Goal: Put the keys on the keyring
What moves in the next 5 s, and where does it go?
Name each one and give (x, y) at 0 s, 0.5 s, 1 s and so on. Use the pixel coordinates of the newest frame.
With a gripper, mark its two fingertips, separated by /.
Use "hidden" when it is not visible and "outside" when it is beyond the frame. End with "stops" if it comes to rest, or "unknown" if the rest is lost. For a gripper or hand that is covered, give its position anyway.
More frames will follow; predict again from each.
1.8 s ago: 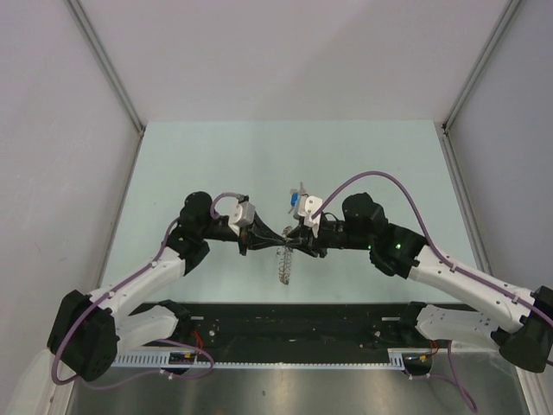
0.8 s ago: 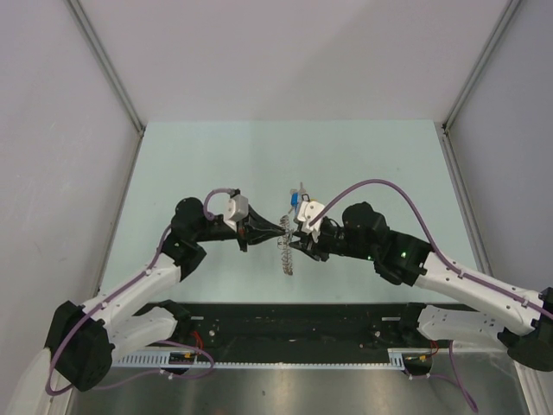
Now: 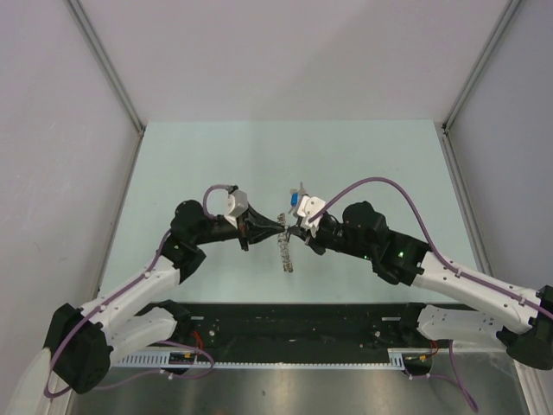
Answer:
robot's left gripper: (285, 229)/(285, 229) (286, 231)/(286, 231) (284, 227)/(284, 227) (284, 226)/(284, 226) (284, 226)/(284, 226) (283, 224)/(283, 224) (283, 223)/(283, 223) (283, 225)/(283, 225) (283, 225)/(283, 225) (283, 225)/(283, 225) (272, 217)/(276, 226)
robot's right gripper: (289, 229)/(289, 229) (286, 233)/(286, 233) (292, 231)/(295, 224) (291, 229)/(295, 220) (286, 229)/(290, 221) (287, 228)/(287, 226) (286, 230)/(286, 230) (288, 229)/(289, 229) (287, 229)/(288, 227) (287, 228)/(287, 228) (289, 234)/(289, 234)

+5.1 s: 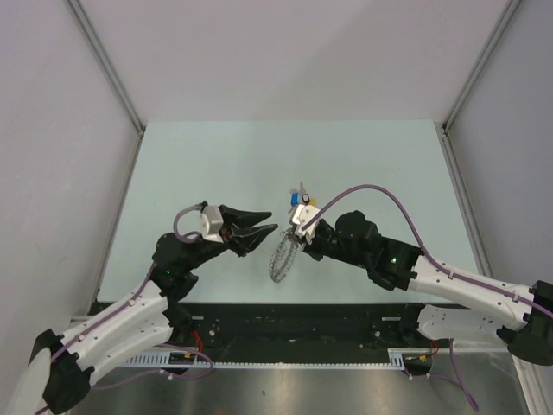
black-headed key: (294, 238) (295, 241) (295, 244) (294, 245) (295, 245) (295, 246) (295, 245) (292, 246) (293, 247) stops
robot's left gripper: (273, 214)/(277, 224) (283, 226)/(282, 238) (286, 232)/(285, 237) (283, 227)/(282, 235) (286, 231)/(284, 240) (289, 243)/(289, 245) (285, 245)/(285, 245) (285, 240)/(285, 240) (281, 237)/(282, 243) (284, 226)/(284, 240) (290, 239)/(288, 247)
robot's right gripper: (290, 234)/(290, 234) (291, 239)/(291, 239) (291, 242)/(291, 242) (290, 243)/(290, 243) (290, 244)/(290, 244) (290, 244)/(290, 244) (292, 244)/(292, 244) (286, 245)/(286, 245) (290, 245)/(290, 245) stops

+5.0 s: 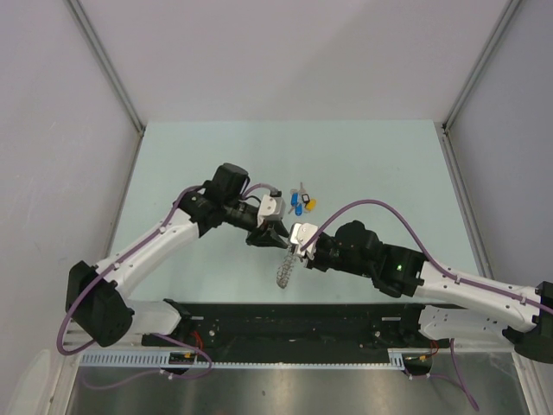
large metal keyring disc with wire loops: (288, 262) (289, 265) (289, 266) (289, 266) (288, 265) (284, 267) (288, 264) (299, 258) (318, 228) (352, 185) (358, 202)
black-headed key: (296, 250) (295, 250) (295, 251) (295, 252) (296, 251) (296, 251) (296, 250) (296, 250) hidden hidden (360, 237)
robot's left gripper: (290, 239)/(288, 247) (291, 242)/(290, 247) (291, 247)/(291, 248) (290, 250)/(290, 250) (289, 249)/(289, 249) (289, 246)/(289, 246) (291, 244)/(291, 244) (280, 221)/(287, 236) (219, 194)/(246, 203) (194, 201)/(224, 204) (176, 205)/(207, 205)
robot's right gripper: (293, 247)/(293, 247) (293, 248)/(293, 248) (293, 248)/(293, 248) (294, 248)/(294, 248) (293, 250)/(293, 250) (293, 251)/(293, 251) (293, 250)/(293, 250) (296, 246)/(296, 246) (332, 202)/(332, 202) (365, 174)/(365, 174) (355, 221)/(366, 221)

